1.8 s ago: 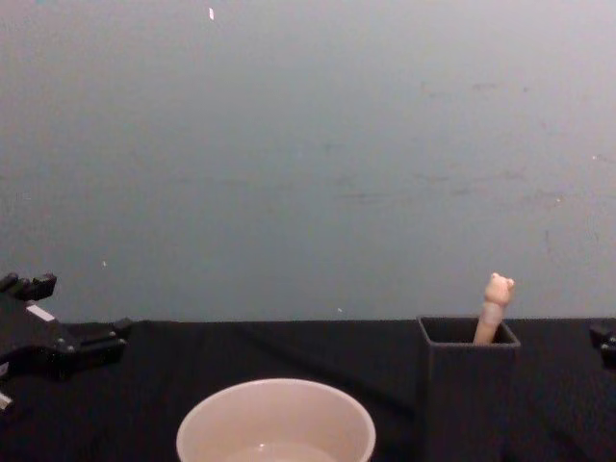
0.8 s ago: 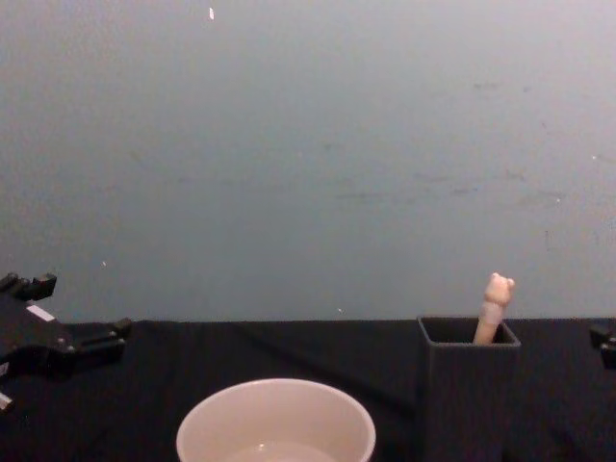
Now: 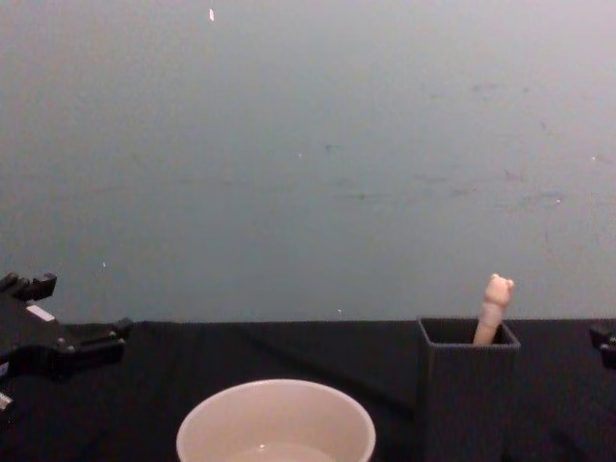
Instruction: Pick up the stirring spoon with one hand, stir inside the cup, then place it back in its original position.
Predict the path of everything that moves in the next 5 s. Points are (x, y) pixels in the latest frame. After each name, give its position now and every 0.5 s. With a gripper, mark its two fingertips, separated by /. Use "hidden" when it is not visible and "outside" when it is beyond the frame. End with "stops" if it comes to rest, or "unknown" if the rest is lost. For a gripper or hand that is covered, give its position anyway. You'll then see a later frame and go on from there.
spoon with bear-shaped handle: (475, 364) (475, 364) (475, 364) (475, 364) (475, 364) (475, 364) (475, 364) (477, 364) (479, 356) (485, 305) (487, 229)
robot's right gripper: (602, 335)/outside (600, 335)/outside (562, 338)/outside (501, 320)/(560, 298) (458, 296)/(520, 285) (447, 304)/(508, 292) (449, 304)/(506, 292) (462, 301)/(493, 294) (472, 298)/(486, 295) (482, 231)/(496, 228) (504, 132)/(518, 131)

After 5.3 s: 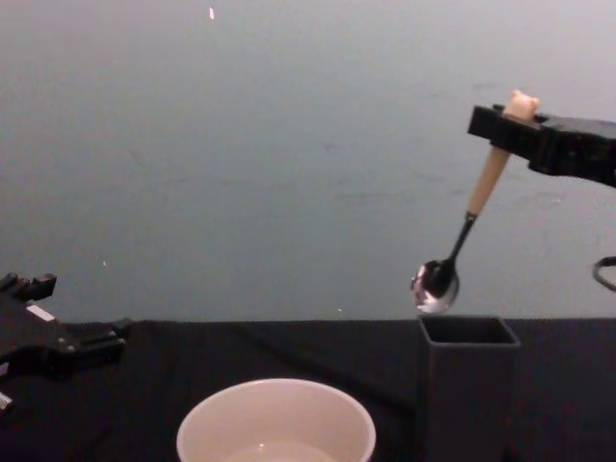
spoon with bear-shaped handle: (475, 205) (376, 241) (314, 327) (304, 351) (312, 368) (319, 386) (290, 396) (287, 376) (305, 381) (306, 411) (292, 394)
robot's right gripper: (481, 121)/(495, 120) (375, 152)/(389, 148) (301, 247)/(316, 237) (268, 295)/(282, 284) (288, 291)/(302, 279) (308, 308)/(321, 294) (256, 321)/(271, 307) (262, 296)/(277, 285) (299, 298)/(313, 287) (291, 330)/(306, 317) (245, 314)/(261, 302)

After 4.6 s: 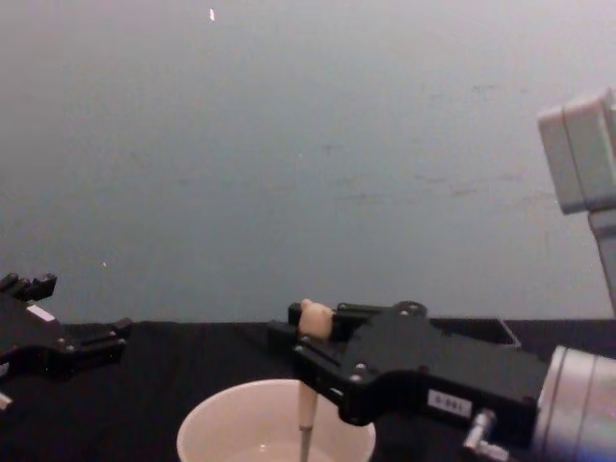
spoon with bear-shaped handle: (306, 417) (289, 389) (300, 376) (310, 383) (289, 405) (280, 391) (295, 370) (311, 381) (313, 407) (266, 400) (289, 368)
robot's right gripper: (280, 333)/(295, 320) (246, 309)/(262, 298) (268, 294)/(284, 284) (305, 309)/(319, 298) (272, 340)/(288, 327) (244, 309)/(261, 299) (270, 291)/(286, 282) (296, 293)/(311, 283) (283, 327)/(298, 316) (235, 319)/(252, 308) (262, 288)/(278, 279)

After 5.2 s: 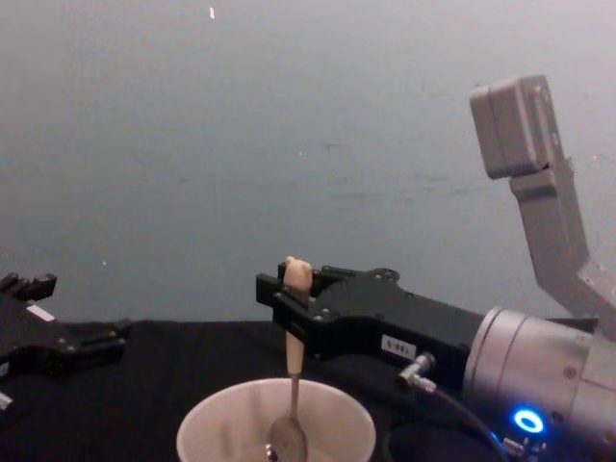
spoon with bear-shaped handle: (294, 365) (309, 330) (385, 210) (429, 223) (473, 236) (475, 269) (466, 306) (460, 337) (462, 345) (465, 353) (471, 360)
robot's right gripper: (268, 286)/(284, 278) (281, 249)/(297, 241) (363, 113)/(378, 108) (450, 91)/(464, 87) (463, 135)/(477, 130) (443, 195)/(457, 191) (442, 239)/(456, 236) (443, 261)/(457, 258) (444, 271)/(458, 269) (444, 271)/(458, 268) (427, 271)/(468, 264)

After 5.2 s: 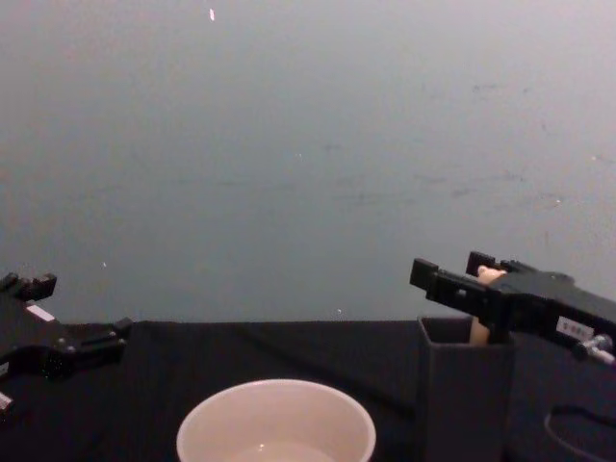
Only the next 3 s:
robot's right gripper: (422, 273)/(474, 264) (423, 246)/(486, 237) (533, 161)/(606, 160) (532, 301)/(604, 292) (526, 319)/(597, 308) stops

